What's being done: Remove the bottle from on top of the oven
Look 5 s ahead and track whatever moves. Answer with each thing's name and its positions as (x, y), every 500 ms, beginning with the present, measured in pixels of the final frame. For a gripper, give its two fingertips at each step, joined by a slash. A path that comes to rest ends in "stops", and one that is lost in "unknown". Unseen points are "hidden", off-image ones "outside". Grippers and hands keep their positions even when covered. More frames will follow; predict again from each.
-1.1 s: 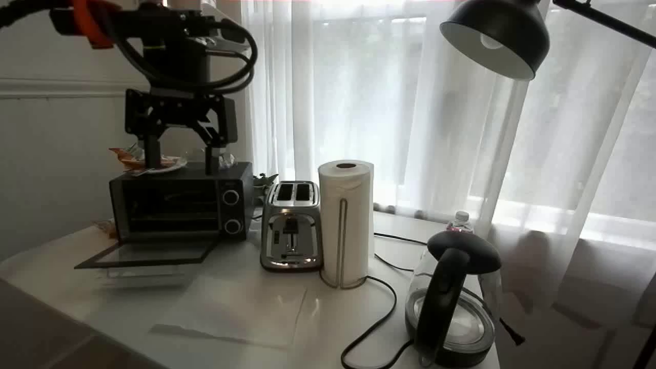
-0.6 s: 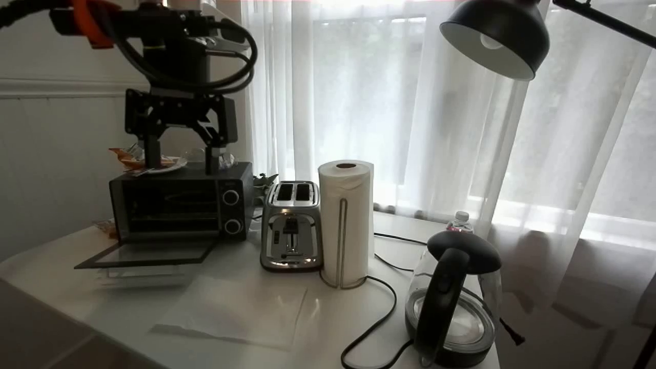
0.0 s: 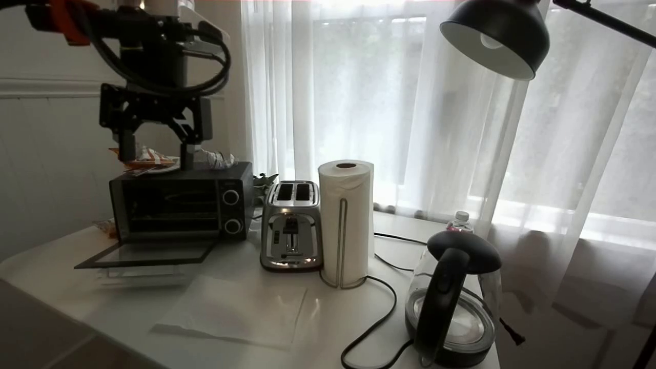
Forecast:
clear plastic water bottle: (211, 159) (211, 159) (211, 159) (211, 159) (211, 159) (211, 159) (212, 159) (212, 158) (223, 145) (263, 136) (295, 139)
gripper: (188, 169)/(134, 162) (136, 147)/(99, 131) (165, 137)/(144, 117) (165, 136)/(145, 116) (168, 139)/(155, 121) (178, 144)/(177, 127) (196, 152)/(198, 141) (201, 152)/(202, 149) (210, 137)/(210, 136) (253, 126)/(253, 126) (297, 136)/(297, 136)

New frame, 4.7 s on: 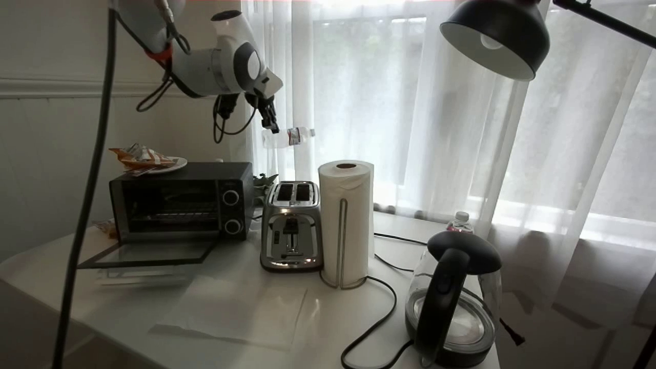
clear plastic water bottle: (287, 137) (302, 140) (312, 147) (313, 160) (313, 175) hidden hidden hidden hidden hidden hidden
gripper: (277, 132)/(277, 131) (300, 138)/(300, 138) (301, 141)/(301, 140) (303, 155)/(303, 155) (302, 167)/(302, 167) (305, 180)/(306, 180) (303, 173)/(305, 166) (284, 149)/(285, 140) (261, 122)/(255, 114) (241, 113)/(226, 104) (244, 104)/(217, 93)

